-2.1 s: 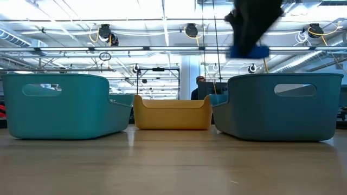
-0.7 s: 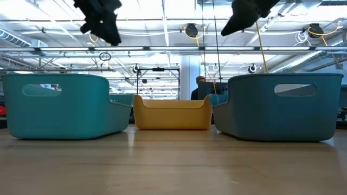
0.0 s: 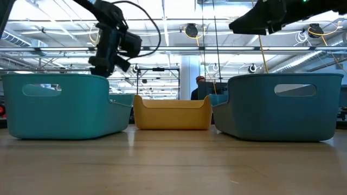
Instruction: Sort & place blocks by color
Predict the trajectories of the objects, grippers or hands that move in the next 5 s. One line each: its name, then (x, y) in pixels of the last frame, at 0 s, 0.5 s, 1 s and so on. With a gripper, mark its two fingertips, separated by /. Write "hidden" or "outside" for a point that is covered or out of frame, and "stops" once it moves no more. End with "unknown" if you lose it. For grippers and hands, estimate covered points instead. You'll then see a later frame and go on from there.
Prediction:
blue block: hidden hidden hidden hidden hidden hidden hidden hidden (183, 37) (222, 31) (235, 38)
robot's left gripper: (98, 91)/(97, 91) (105, 95)/(97, 94) (102, 100)/(90, 98) (104, 107)/(87, 106) (106, 118)/(83, 119) (104, 124)/(89, 126) (99, 120)/(91, 122) (126, 77)/(121, 79) (177, 42)/(176, 39) (223, 47)/(227, 43) (233, 47)/(240, 38)
robot's right gripper: (231, 27)/(234, 31) (234, 21)/(239, 24) (234, 11)/(242, 14) (234, 13)/(241, 17) (234, 16)/(241, 18) (234, 13)/(241, 15) (234, 12)/(241, 15) (234, 10)/(242, 14) (236, 4)/(242, 10) outside outside

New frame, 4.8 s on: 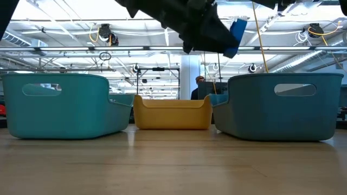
robot's left gripper: (231, 50)/(235, 45) (238, 54)/(247, 43) (180, 16)/(183, 4) (94, 1)/outside outside outside outside outside outside outside (81, 46)/(88, 40)
robot's right gripper: outside outside outside outside outside outside/(247, 1) outside stops

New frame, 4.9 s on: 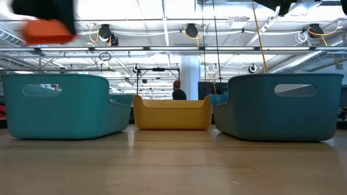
orange block: (48, 32) (104, 63) (107, 72) hidden hidden hidden hidden hidden hidden hidden hidden
robot's left gripper: (58, 44)/(65, 36) (112, 65)/(119, 63) (118, 81)/(128, 77) (107, 84)/(118, 79) (136, 57)/(143, 51) (146, 27)/(146, 27) (118, 29)/(118, 29) (100, 46)/(100, 45) (93, 61)/(93, 61) (89, 64)/(89, 64) (83, 39)/(83, 39)
robot's right gripper: outside outside outside outside outside/(247, 4) (250, 2)/(249, 10) (252, 6)/(252, 6) (253, 30)/(253, 30) (252, 41)/(252, 41) (256, 52)/(256, 52) (256, 54)/(256, 54)

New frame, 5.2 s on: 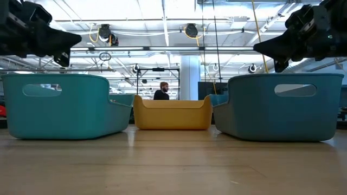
robot's left gripper: (81, 39)/(81, 39) (81, 51)/(80, 50) (81, 52)/(80, 51) (82, 52)/(81, 51) (84, 54)/(83, 54) stops
robot's right gripper: (256, 53)/(256, 53) (260, 62)/(260, 62) (267, 48)/(267, 48) (272, 62)/(272, 62) stops

